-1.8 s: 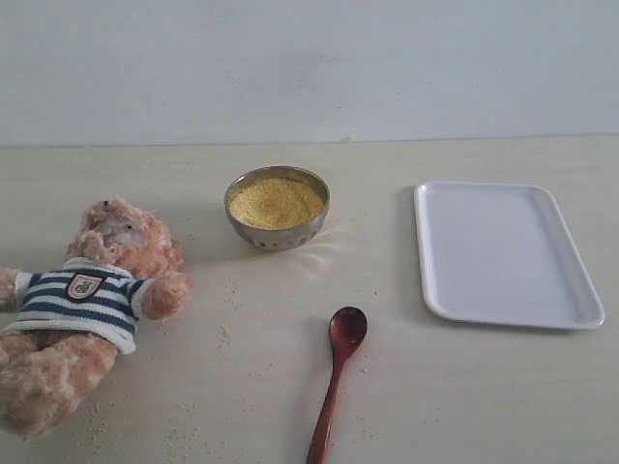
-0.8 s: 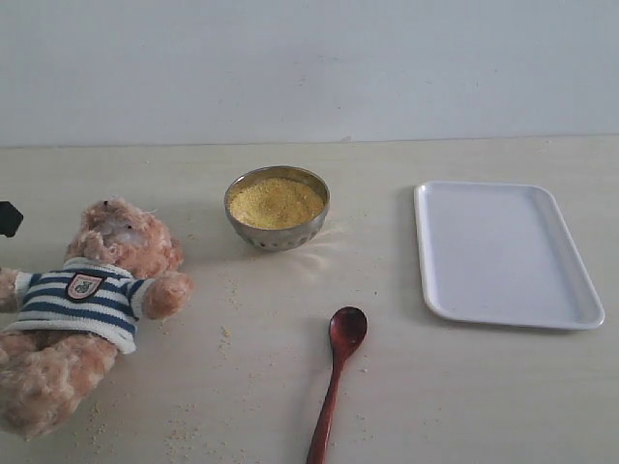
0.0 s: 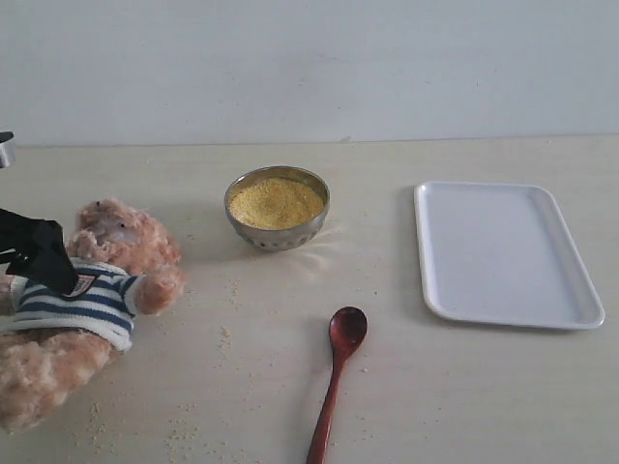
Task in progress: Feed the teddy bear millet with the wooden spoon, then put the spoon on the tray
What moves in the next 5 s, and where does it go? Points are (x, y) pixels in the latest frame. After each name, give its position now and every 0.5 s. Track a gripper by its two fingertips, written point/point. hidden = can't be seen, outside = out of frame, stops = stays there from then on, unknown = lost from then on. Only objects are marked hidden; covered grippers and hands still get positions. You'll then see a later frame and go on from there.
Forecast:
teddy bear in striped sweater: (79, 308) (80, 309) (82, 311) (86, 314) (92, 314) (100, 309) (106, 296) (107, 298) (93, 275) (79, 245) (76, 224)
robot's left gripper: outside/(72, 290) outside/(79, 303) outside/(85, 289) (23, 333)/(108, 298) (63, 313)/(134, 266) (85, 311)/(129, 282) (98, 293)/(128, 267) (98, 291)/(128, 268) (111, 253)/(140, 240) (61, 246)/(86, 212) (44, 228)/(70, 193)

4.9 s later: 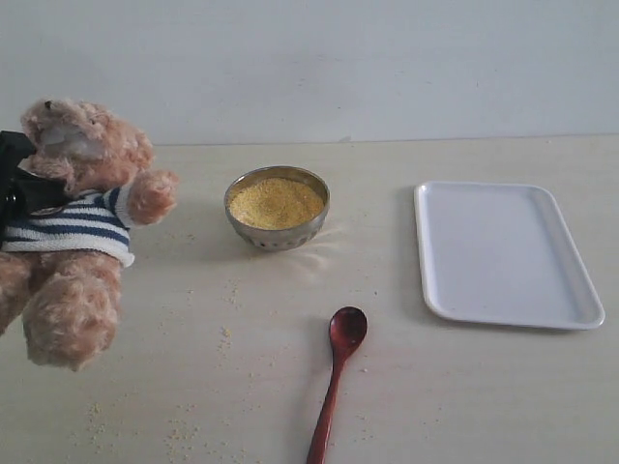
teddy bear in striped sweater: (74, 225) (80, 221) (89, 232) (97, 242) stops
robot's left gripper: (45, 228)/(71, 193) (51, 221)/(77, 188) (63, 225)/(89, 193) (83, 248)/(106, 214) stops
robot's right gripper: outside outside outside outside outside outside outside (562, 301)/(564, 301) (370, 323)/(372, 323) (342, 361)/(383, 355) (275, 417)/(342, 387)

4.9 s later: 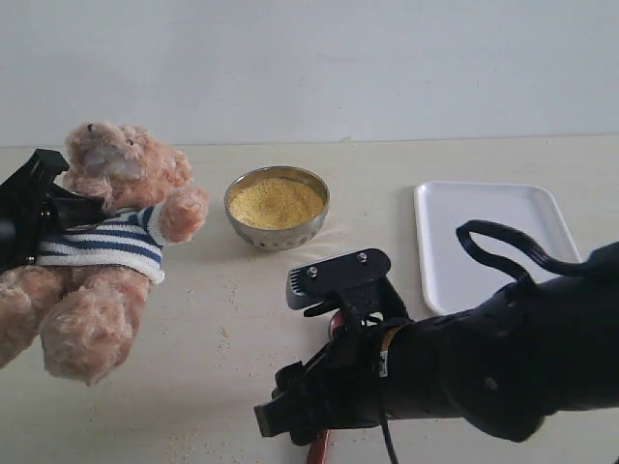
dark red wooden spoon: (335, 379) (330, 380) (327, 381) (335, 379) (359, 372) (378, 367) (402, 331) (459, 139) (326, 151) hidden hidden
robot's right gripper: (276, 402)/(344, 374) (266, 423)/(335, 397) (273, 433)/(339, 407) (305, 431)/(337, 417) (375, 419)/(406, 403) (387, 410)/(402, 401) (422, 379)/(436, 367) (495, 185)/(506, 170) (364, 150)/(362, 134) (350, 175)/(345, 161) (350, 173)/(344, 160)

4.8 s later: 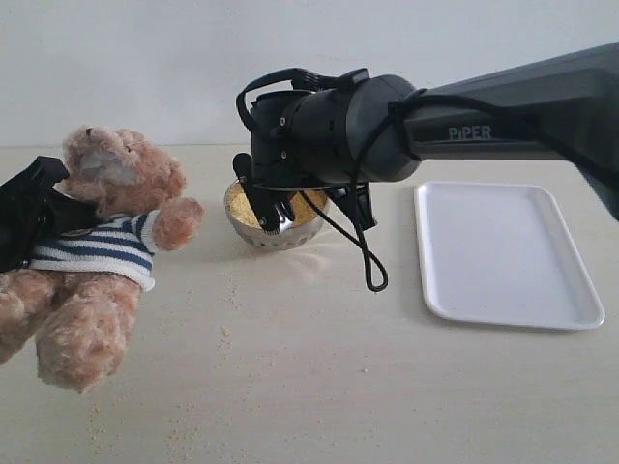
teddy bear in striped sweater: (93, 251) (93, 251) (93, 251) (93, 251) (95, 250) (96, 249) (102, 249) (109, 248) (111, 241) stops
dark red wooden spoon: hidden hidden hidden (310, 194) (306, 163) (302, 131) (248, 138) (194, 145) hidden hidden hidden
robot's left gripper: (77, 248)/(102, 217) (76, 248)/(102, 217) (76, 248)/(102, 217) (76, 248)/(102, 217) (76, 248)/(102, 217) (79, 248)/(104, 216) (97, 267)/(121, 233) (109, 258)/(128, 220) (110, 253)/(128, 214) (113, 249)/(130, 209) (114, 248)/(130, 209)
robot's right gripper: (350, 169)/(344, 155) (349, 175)/(342, 162) (357, 195)/(352, 181) (353, 200)/(351, 185) (359, 207)/(362, 194) (340, 167)/(347, 153) (242, 143)/(248, 125) (238, 163)/(241, 145) (244, 150)/(243, 132) (219, 123)/(214, 104) (231, 114)/(227, 95)

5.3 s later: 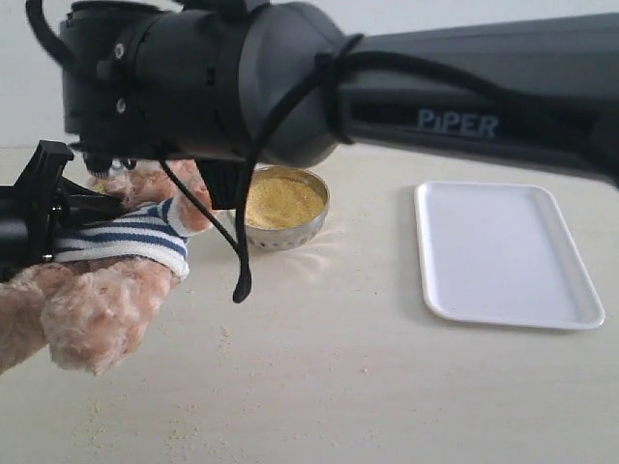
teddy bear in striped sweater: (112, 240) (112, 241) (112, 241) (112, 241) (112, 241) (112, 241) (112, 241) (110, 243) (104, 247) (105, 252) (107, 252)
dark red wooden spoon: hidden (301, 114) (339, 162) (332, 174) (325, 186) (317, 195) (309, 199) (309, 202) (320, 188) (319, 148) (301, 149)
robot's left gripper: (113, 248)/(131, 209) (106, 250)/(125, 213) (106, 250)/(125, 213) (106, 250)/(124, 212) (106, 250)/(124, 212) (106, 250)/(124, 212) (106, 250)/(124, 212) (105, 250)/(124, 213) (91, 253)/(114, 219) (96, 250)/(119, 218) (103, 248)/(125, 215)
robot's right gripper: (238, 119)/(236, 100) (340, 135)/(346, 120) (374, 168)/(373, 154) (349, 177)/(346, 163) (351, 190)/(347, 176) (344, 195)/(340, 181) (342, 205)/(340, 191) (337, 216)/(337, 202) (352, 208)/(355, 194) (357, 169)/(363, 154) (343, 168)/(350, 153)

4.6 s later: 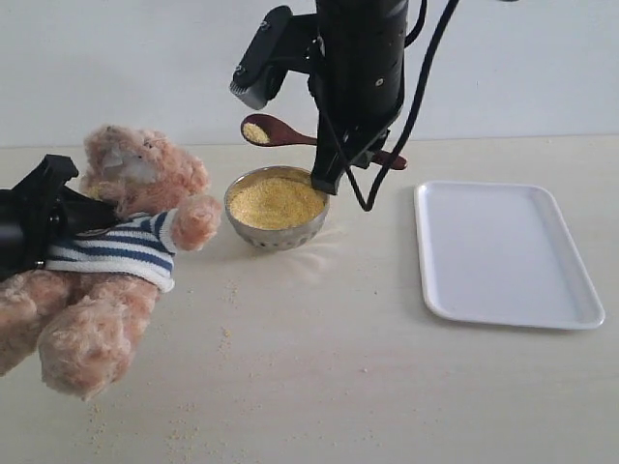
teddy bear in striped sweater: (105, 252) (107, 252) (107, 252) (109, 255) (113, 257) (117, 254) (121, 249) (123, 246) stops
dark red wooden spoon: (319, 142) (299, 150) (276, 159) (231, 150) (191, 142) (191, 155) (188, 137) (191, 131) (191, 125) (196, 119) hidden
robot's left gripper: (99, 249)/(121, 217) (103, 248)/(125, 215) (103, 248)/(125, 215) (106, 256)/(129, 224) (107, 257)/(129, 224) (117, 253)/(137, 219) (126, 250)/(144, 215) (128, 250)/(146, 214) (128, 243)/(145, 207) stops
robot's right gripper: (355, 166)/(362, 152) (340, 169)/(348, 155) (320, 184)/(328, 171) (258, 197)/(266, 181) (237, 167)/(243, 151) (234, 173)/(237, 157) (245, 156)/(246, 139) (253, 143)/(253, 126) (249, 137)/(247, 119) (256, 124)/(253, 107) (253, 122)/(250, 104)

